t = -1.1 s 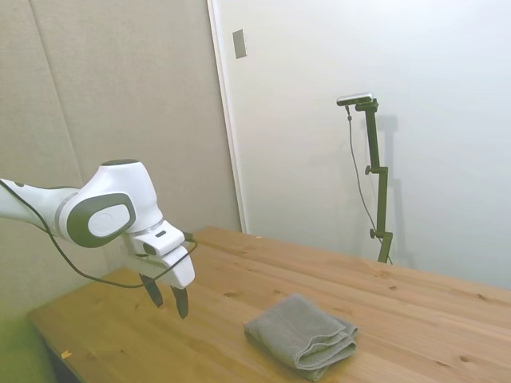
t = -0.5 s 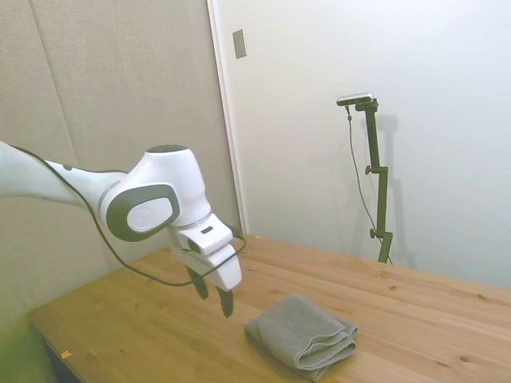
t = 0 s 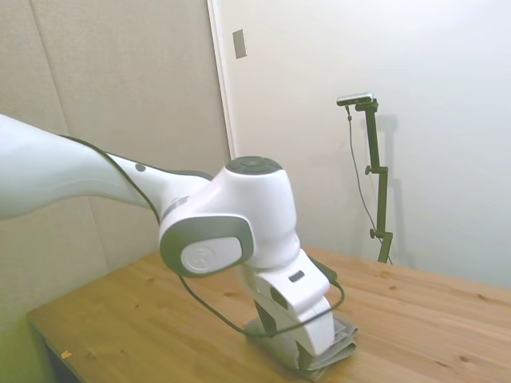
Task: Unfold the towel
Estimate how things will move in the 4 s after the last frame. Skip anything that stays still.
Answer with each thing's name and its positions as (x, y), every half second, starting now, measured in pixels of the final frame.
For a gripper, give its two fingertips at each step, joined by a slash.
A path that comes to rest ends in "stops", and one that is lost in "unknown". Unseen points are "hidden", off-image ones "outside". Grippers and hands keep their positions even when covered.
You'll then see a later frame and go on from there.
gray towel: (301, 336) (301, 336) (301, 336) (301, 336) (301, 336) (298, 331) (294, 326) (284, 323) (270, 321)
gripper: (307, 368)/(277, 337) (324, 381)/(291, 346) (311, 381)/(280, 345) (316, 378)/(284, 342) (310, 375)/(284, 347) (304, 360)/(296, 353) (285, 297)/(285, 296) (237, 250)/(237, 250) (203, 279)/(203, 279)

